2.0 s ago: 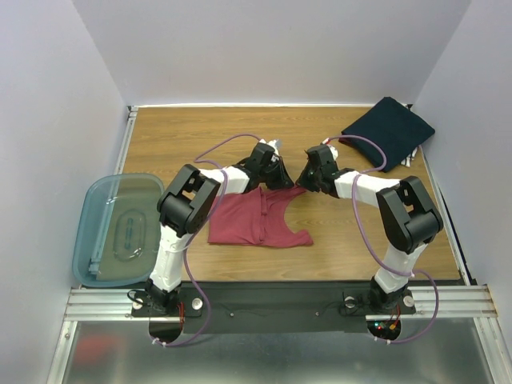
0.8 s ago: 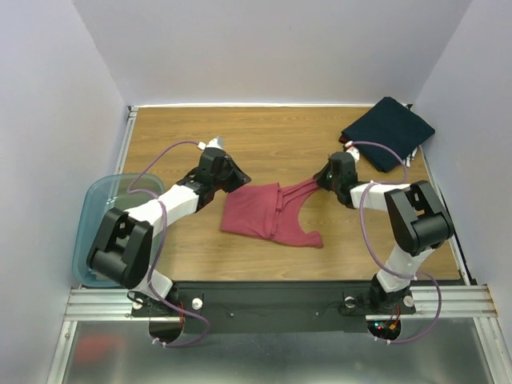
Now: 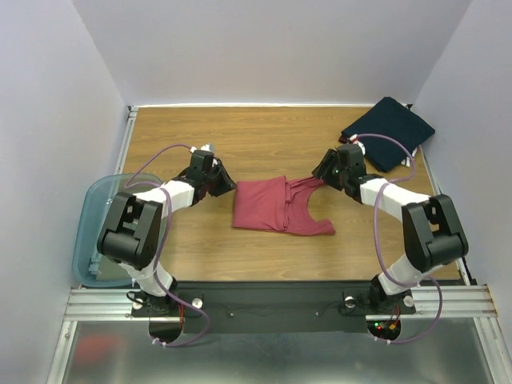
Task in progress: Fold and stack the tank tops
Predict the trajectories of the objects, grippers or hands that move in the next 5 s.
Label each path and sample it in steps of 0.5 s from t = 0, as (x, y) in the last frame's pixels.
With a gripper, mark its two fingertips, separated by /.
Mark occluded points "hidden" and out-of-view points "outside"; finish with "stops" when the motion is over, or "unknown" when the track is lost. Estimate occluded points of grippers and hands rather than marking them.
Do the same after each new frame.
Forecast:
red tank top: (277, 206) (277, 205) (277, 205) (277, 205) (278, 206) (285, 206) (285, 206) (285, 206) (283, 214) (242, 206) (241, 201)
robot's left gripper: (232, 188)/(237, 185) (235, 186)/(240, 184) (235, 187)/(240, 185) (236, 187)/(240, 185) (238, 185)/(242, 184) (235, 188)/(241, 185) (238, 195)/(245, 192) (238, 197)/(246, 194) (240, 194)/(240, 194) (202, 168)/(202, 168) (226, 157)/(226, 157)
robot's right gripper: (313, 172)/(326, 179) (282, 190)/(296, 193) (231, 221)/(243, 218) (233, 221)/(239, 220) (237, 222)/(238, 222) (251, 236)/(252, 235) (251, 235)/(252, 235) (251, 234)/(252, 234) (244, 233)/(245, 232) (197, 223)/(198, 223) (226, 208)/(227, 208)

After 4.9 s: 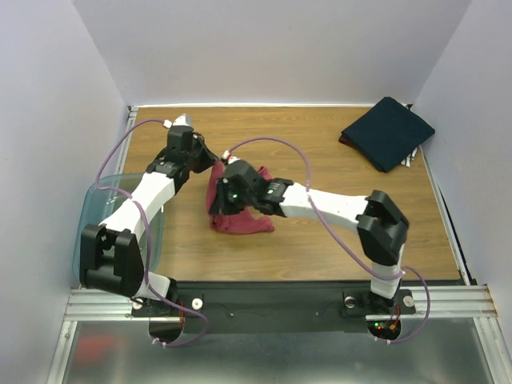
red tank top: (237, 201) (257, 200) (275, 201) (284, 201) (286, 201) (284, 200) (282, 196) (278, 193) (277, 193) stops
robot's left gripper: (216, 158)/(216, 158) (256, 158)/(256, 158) (284, 164)/(284, 164) (288, 155)/(298, 152) (274, 152)/(276, 151) (268, 177)/(269, 177) (263, 193)/(264, 192) (258, 193)/(263, 191) (259, 186)/(264, 185) (259, 196)/(260, 196) (256, 199)/(262, 198)
robot's right gripper: (210, 213)/(212, 213) (254, 210)/(255, 210) (298, 211)/(299, 211) (313, 203)/(323, 210) (315, 195)/(322, 198) (307, 221)/(310, 223) (298, 186)/(301, 188) (297, 166)/(311, 171) (304, 196)/(321, 204) (288, 195)/(303, 203) (293, 192)/(293, 192)

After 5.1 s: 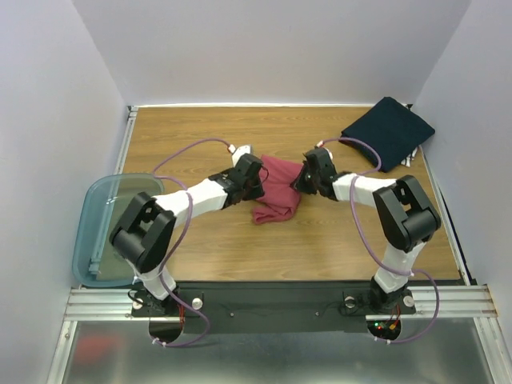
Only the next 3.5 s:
red tank top: (277, 188) (313, 151) (331, 136) (356, 132) (385, 134) (385, 134) (388, 130) (388, 130)
robot's left gripper: (255, 191)/(262, 190) (238, 156)/(247, 155) (227, 158)/(236, 157) (231, 160)/(239, 160) (235, 165)/(243, 164) (235, 168)/(243, 167) (230, 165)/(238, 164) (223, 173)/(231, 172)
robot's right gripper: (295, 185)/(295, 185) (335, 140)/(336, 140) (346, 117)/(347, 117) (376, 110)/(377, 110) (394, 134)/(414, 139) (381, 124)/(404, 134) (322, 145)/(346, 153) (307, 170)/(331, 177)

